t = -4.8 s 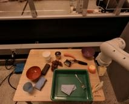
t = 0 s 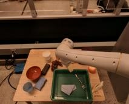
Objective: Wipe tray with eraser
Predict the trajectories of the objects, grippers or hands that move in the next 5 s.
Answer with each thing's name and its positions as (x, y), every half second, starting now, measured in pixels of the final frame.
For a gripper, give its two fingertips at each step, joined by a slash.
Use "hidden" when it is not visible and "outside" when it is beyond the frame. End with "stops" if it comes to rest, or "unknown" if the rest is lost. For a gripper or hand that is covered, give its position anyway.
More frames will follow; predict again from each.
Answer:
robot's right gripper: (70, 71)/(61, 60) (65, 73)/(56, 62) (62, 73)/(52, 63) (61, 71)/(50, 62) (55, 69)/(44, 61) (52, 68)/(41, 61) (52, 68)/(42, 61) (52, 69)/(41, 61) (52, 70)/(40, 63) (52, 71)/(40, 65) (52, 71)/(41, 65)

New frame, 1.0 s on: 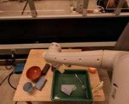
robot's right gripper: (62, 73)/(52, 63) (61, 71)/(50, 62) (55, 69)/(44, 61) (52, 68)/(41, 61) (52, 68)/(42, 61) (52, 69)/(41, 61) (52, 70)/(40, 63) (52, 71)/(40, 65) (52, 71)/(41, 65) (53, 70)/(42, 64) (51, 70)/(40, 65)

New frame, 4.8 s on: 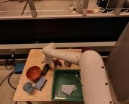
black eraser: (46, 69) (46, 69) (46, 68) (47, 68) (47, 68) (47, 67) (48, 67) (48, 66) (49, 66) (49, 66) (53, 68)
red bowl: (34, 74) (33, 74) (33, 74) (32, 74) (32, 74) (31, 74) (31, 74) (30, 75) stops
robot's right gripper: (51, 70)/(41, 65) (50, 71)/(40, 66) (50, 73)/(40, 66) (46, 74)/(39, 69) (39, 72)/(37, 71) (39, 69)/(38, 69) (40, 69)/(39, 68) (39, 68)/(39, 68) (43, 67)/(42, 67) (46, 67)/(46, 66) (49, 67)/(49, 66)

